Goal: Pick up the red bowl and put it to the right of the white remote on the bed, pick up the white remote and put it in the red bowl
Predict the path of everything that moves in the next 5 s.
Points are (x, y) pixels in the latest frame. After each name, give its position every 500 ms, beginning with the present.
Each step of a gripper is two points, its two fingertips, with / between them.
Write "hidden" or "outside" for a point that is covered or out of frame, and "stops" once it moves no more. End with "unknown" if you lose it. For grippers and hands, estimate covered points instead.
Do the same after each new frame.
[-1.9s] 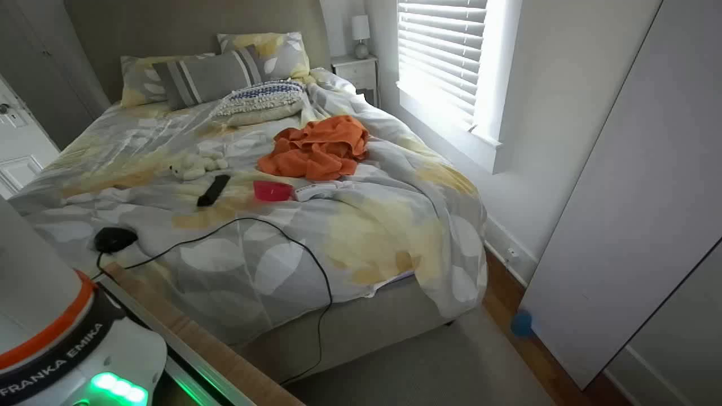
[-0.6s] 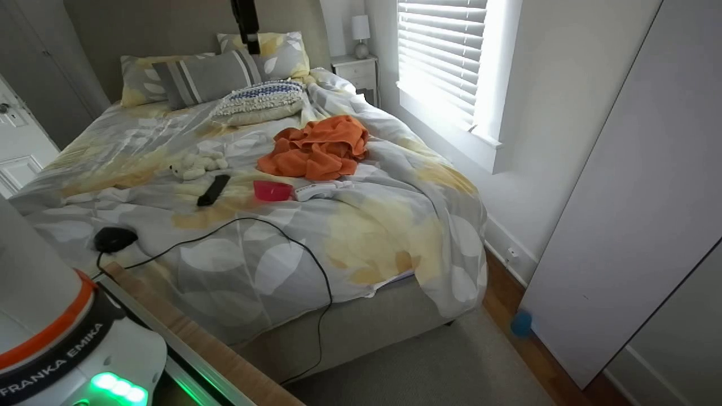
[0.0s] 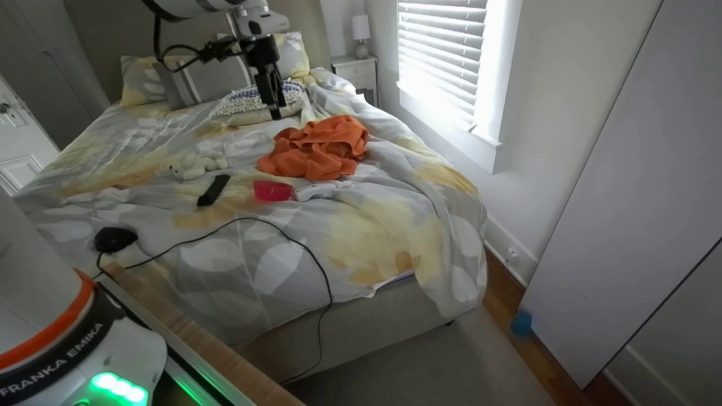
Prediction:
red bowl: (273, 191) (273, 191) (273, 191) (273, 191) (273, 191) (274, 189) (284, 164) (318, 133) (331, 130) (345, 128) (361, 142)
gripper: (279, 120)/(283, 109) (279, 129)/(283, 119) (263, 166)/(267, 158) (268, 190)/(271, 179) (270, 195)/(273, 187) (273, 194)/(273, 193) (277, 172)/(277, 172) (314, 138)/(315, 137) (325, 137)/(326, 136) (339, 135)/(340, 135) (363, 147)/(363, 146)

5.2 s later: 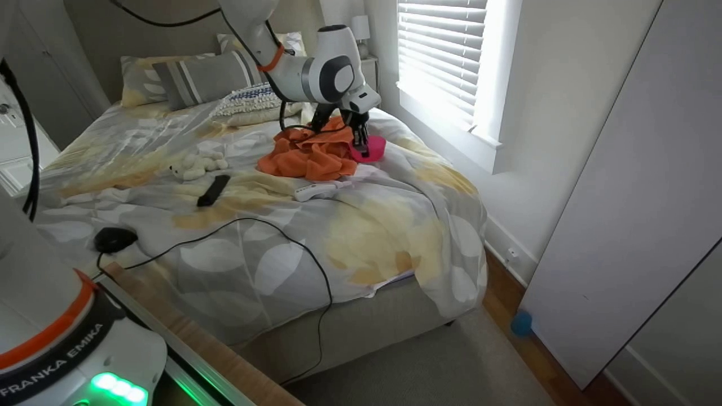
red bowl: (368, 149) (376, 166) stops
white remote: (315, 191) (315, 191) (315, 191) (315, 191) (315, 191) (315, 191) (315, 191) (316, 192) (320, 182) (336, 153) (351, 148)
gripper: (366, 156)/(366, 156) (377, 173)/(377, 173) (369, 165)/(367, 155) (322, 162)/(319, 148) (320, 166)/(317, 152) (306, 190)/(303, 177) (307, 195)/(303, 183) (315, 198)/(311, 190) (318, 192)/(315, 186) (336, 154)/(334, 147) (352, 152)/(349, 146)

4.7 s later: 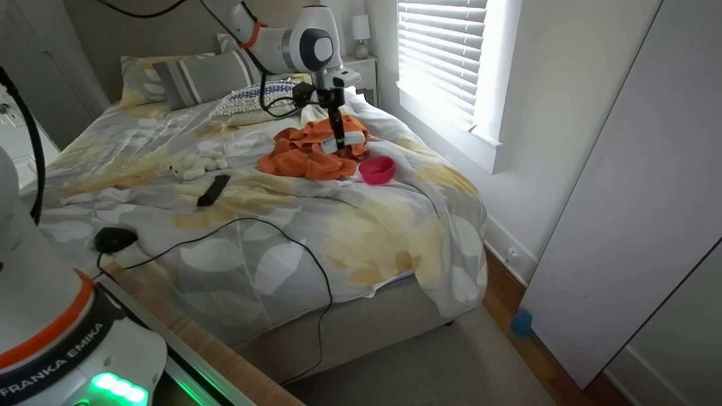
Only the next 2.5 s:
white remote: (343, 142) (355, 151) (362, 159) (369, 167) stops
gripper: (342, 149)/(340, 142) (354, 157)/(351, 150) (365, 165)/(362, 158) (371, 169)/(369, 162) (375, 168)/(370, 156) (358, 159)/(354, 149)

